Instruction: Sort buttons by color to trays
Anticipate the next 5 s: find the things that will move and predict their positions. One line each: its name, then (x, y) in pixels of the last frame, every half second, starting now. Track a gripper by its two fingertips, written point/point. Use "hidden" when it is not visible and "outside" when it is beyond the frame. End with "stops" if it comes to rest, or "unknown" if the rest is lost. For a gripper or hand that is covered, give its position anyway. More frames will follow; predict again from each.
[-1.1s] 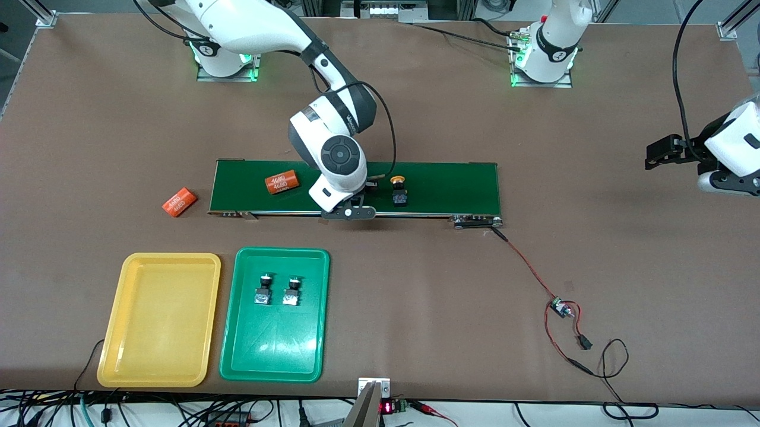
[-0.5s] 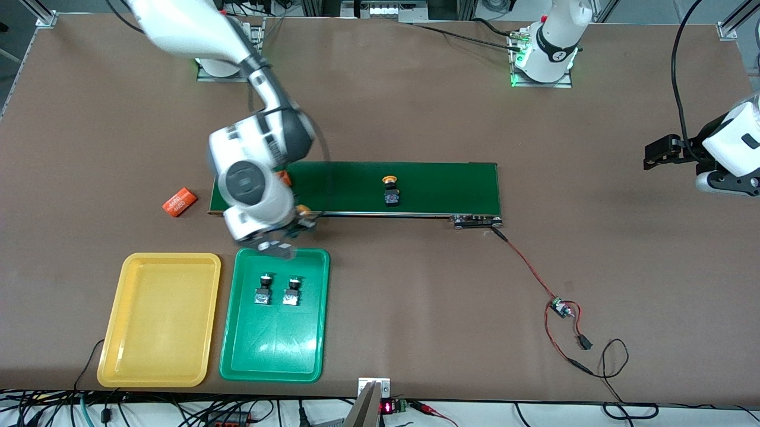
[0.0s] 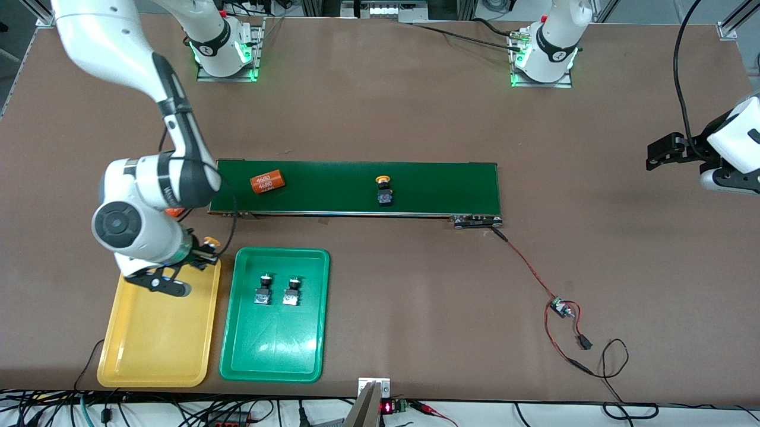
yellow-capped push button: (207, 251) (178, 261) (156, 275) stops
yellow-capped push button: (384, 191) (379, 191) (371, 191) (365, 191) (358, 191) (351, 191) (344, 191) (343, 191) (348, 191) (345, 193) (313, 206)
orange cylinder: (267, 181) (262, 181) (254, 181) (248, 181) (241, 181) (235, 181) (228, 180) (221, 179) (212, 177) (198, 177) (188, 178)
robot's right gripper: (195, 255)/(209, 259) (157, 273)/(172, 274) (148, 280)/(162, 277) (141, 288)/(171, 281) (150, 257)/(188, 254) (230, 218)/(267, 213) (284, 195)/(319, 193) (314, 190)/(347, 193) (320, 194)/(351, 197) (326, 197)/(340, 198) (305, 209)/(320, 212)

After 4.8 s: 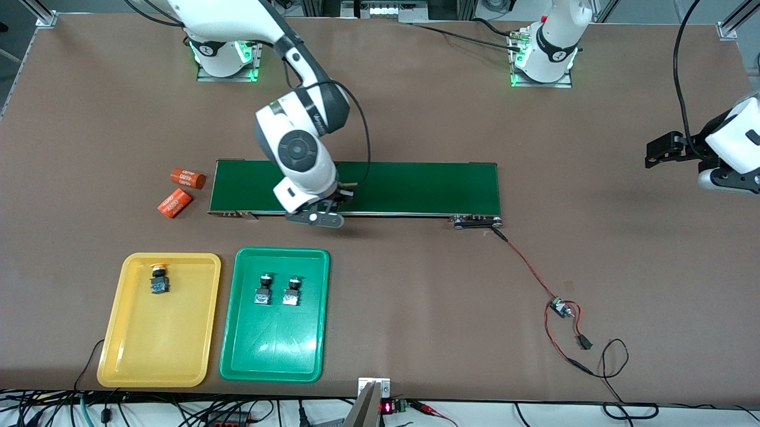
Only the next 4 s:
yellow-capped push button: (342, 195) (256, 232) (193, 270) (190, 283) stops
robot's right gripper: (323, 200)/(338, 202) (238, 238)/(253, 243) (181, 276)/(195, 278) (182, 289)/(196, 289) (159, 284)/(191, 283) (91, 234)/(131, 235) (4, 174)/(51, 180) (8, 138)/(53, 145) unknown

